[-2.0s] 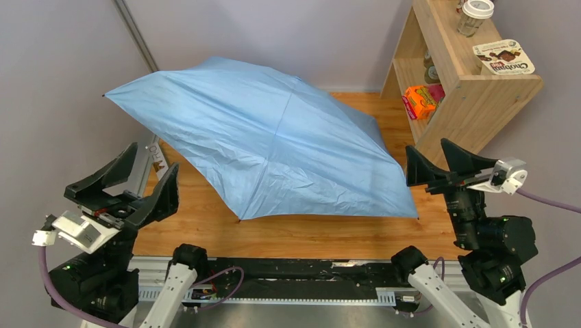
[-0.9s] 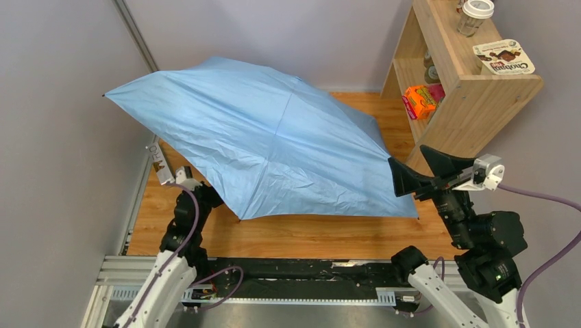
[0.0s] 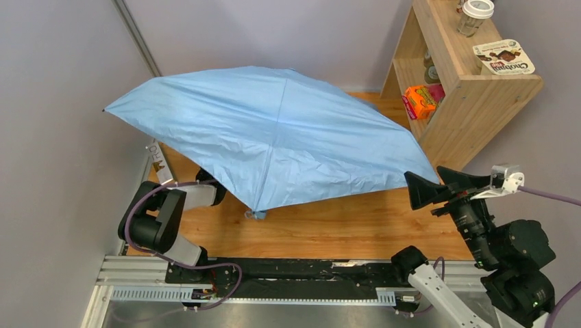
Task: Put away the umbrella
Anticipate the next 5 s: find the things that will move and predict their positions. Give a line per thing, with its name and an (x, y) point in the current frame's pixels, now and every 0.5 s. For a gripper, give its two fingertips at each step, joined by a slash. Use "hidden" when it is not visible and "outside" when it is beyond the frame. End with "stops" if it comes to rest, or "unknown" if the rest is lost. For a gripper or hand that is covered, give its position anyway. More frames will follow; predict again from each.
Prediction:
light blue umbrella: (271, 135) (257, 64) (259, 65) (269, 72) (268, 71) (265, 71) stops
robot's left gripper: (280, 153)/(280, 153) (272, 114)/(272, 114) (266, 121)/(266, 121) (267, 133)/(267, 133) (263, 135)/(263, 135) stops
robot's right gripper: (405, 171)/(435, 166) (394, 175)/(423, 178) (288, 133)/(304, 135) (260, 91)/(268, 97) (260, 65)/(263, 71) (257, 69)/(260, 76) (259, 63)/(259, 70) (248, 54)/(249, 60) (261, 78)/(265, 83) (254, 66)/(255, 72) (245, 55)/(246, 61)

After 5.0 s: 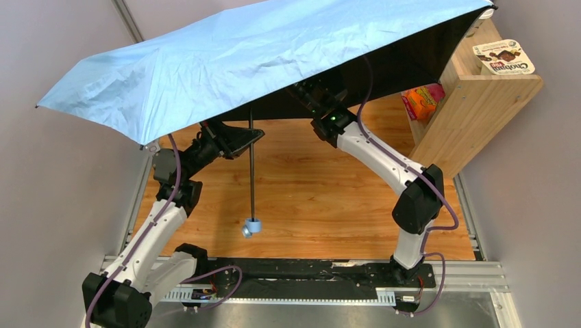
light blue umbrella: (263, 66) (254, 66) (253, 66) (252, 66) (255, 65) (255, 75) (290, 89) (288, 75) (292, 71) (302, 74) (286, 71)
robot's left gripper: (262, 131)/(262, 131) (261, 128)/(261, 128) (261, 128)/(261, 128) (262, 127)/(262, 127) (263, 126)/(263, 126) (263, 126)/(263, 126) (273, 142)/(273, 142) (265, 158)/(263, 156) (276, 168)/(276, 168) (269, 166)/(268, 164) (276, 176)/(276, 174)
robot's right gripper: (245, 54)/(246, 61) (247, 36)/(245, 46) (245, 43)/(244, 49) (244, 46)/(242, 52) (241, 42)/(239, 47) (239, 54)/(239, 56) (251, 87)/(251, 88) (247, 66)/(248, 68) (253, 75)/(255, 77) (261, 84)/(262, 86) (246, 82)/(248, 84)

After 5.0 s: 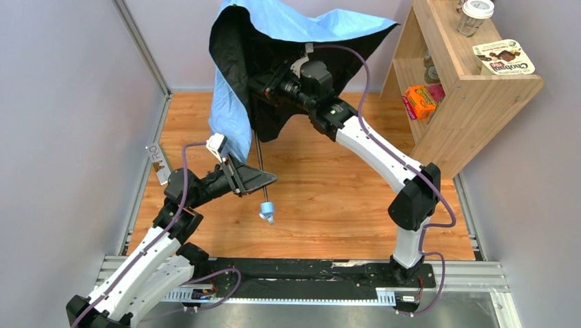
light blue umbrella: (286, 71) (292, 69) (280, 90) (275, 100) (275, 104) (270, 109) (271, 111) (283, 111) (296, 111) (313, 101) (302, 110)
robot's left gripper: (276, 176)/(276, 174) (278, 175)/(278, 175) (268, 148)/(268, 147) (269, 157)/(270, 154) (272, 157)/(274, 154) (278, 157)/(279, 154) (283, 152)/(284, 147) (288, 150)/(288, 150) (279, 147)/(280, 147) (245, 168)/(256, 173) (267, 167)/(274, 165)
robot's right gripper: (246, 81)/(248, 83) (260, 84)/(262, 85) (251, 122)/(253, 124) (255, 118)/(257, 119) (259, 115)/(261, 116) (260, 122)/(262, 123) (259, 125)/(262, 126) (261, 124)/(263, 125) (276, 134)/(278, 135) (307, 108)/(309, 109) (306, 113)/(307, 114)

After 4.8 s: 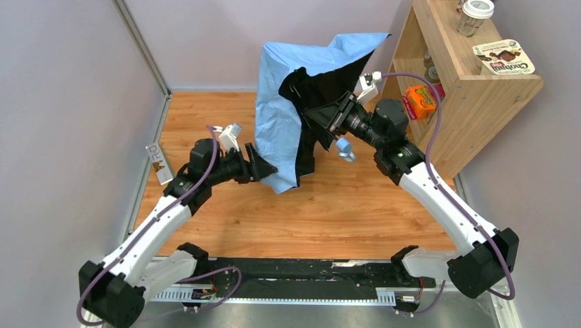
light blue umbrella: (307, 102) (291, 127) (296, 142) (302, 158) (303, 168) (303, 174) (304, 174) stops
robot's left gripper: (264, 170)/(276, 168) (252, 145)/(252, 145) (239, 188)/(246, 180) (236, 173)/(243, 167) (273, 174)/(277, 171) (272, 187)/(276, 185) (265, 178)/(272, 175) (263, 149)/(275, 144) (276, 163)/(287, 157) (275, 165)/(286, 160) (254, 151)/(266, 146)
robot's right gripper: (307, 111)/(309, 112) (284, 155)/(286, 154) (292, 184)/(294, 183) (295, 185)/(298, 184) (293, 192)/(303, 189) (308, 153)/(331, 147) (300, 188)/(306, 186) (300, 189)/(304, 187) (299, 191)/(310, 186) (303, 206)/(312, 201) (312, 197)/(312, 197)

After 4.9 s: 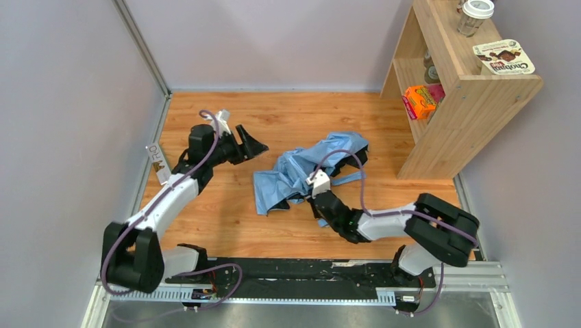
light blue umbrella: (308, 171) (297, 165) (297, 164) (296, 157) (292, 156) (287, 156) (285, 158) (289, 160) (293, 163) (294, 174) (293, 179)
robot's left gripper: (256, 153)/(268, 148) (266, 149)/(275, 147) (283, 151)/(292, 149) (290, 146)/(290, 146) (281, 142)/(281, 142) (276, 145)/(276, 145) (274, 148)/(274, 148) (274, 146)/(274, 146) (276, 155)/(276, 155) (281, 165)/(281, 165) (282, 169)/(282, 169)
robot's right gripper: (311, 197)/(311, 197) (303, 187)/(303, 187) (301, 189)/(301, 189) (298, 199)/(309, 189) (318, 201)/(337, 186) (299, 197)/(315, 179) (281, 196)/(294, 182) (276, 198)/(276, 198) (256, 212)/(268, 200) (312, 184)/(328, 167) (295, 186)/(310, 167)

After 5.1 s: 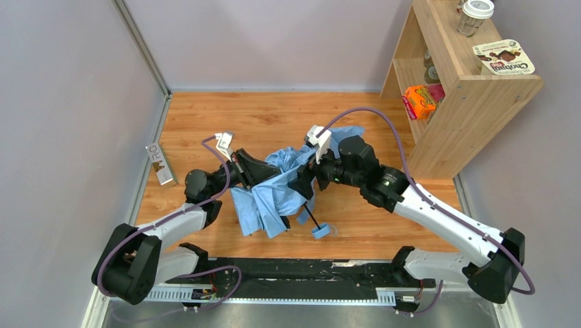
light blue umbrella: (292, 180) (287, 183) (281, 189) (277, 194) (282, 187) (287, 179) (288, 186) (283, 195) (286, 197) (282, 198) (274, 204)
robot's left gripper: (281, 169)/(281, 169) (282, 169)/(282, 169) (285, 173)/(285, 173) (287, 176)/(287, 176) (293, 177)/(293, 177) (284, 160)/(284, 160) (291, 170)/(291, 170) (292, 175)/(292, 175) (289, 175)/(289, 175) (287, 175)/(287, 175) (289, 183)/(289, 183)
robot's right gripper: (289, 185)/(304, 164) (278, 185)/(293, 163) (270, 191)/(281, 172) (270, 193)/(276, 178) (292, 197)/(307, 178) (312, 203)/(331, 187) (313, 195)/(330, 180) (296, 193)/(300, 189) (296, 196)/(315, 180) (323, 190)/(333, 185) (297, 194)/(307, 183)

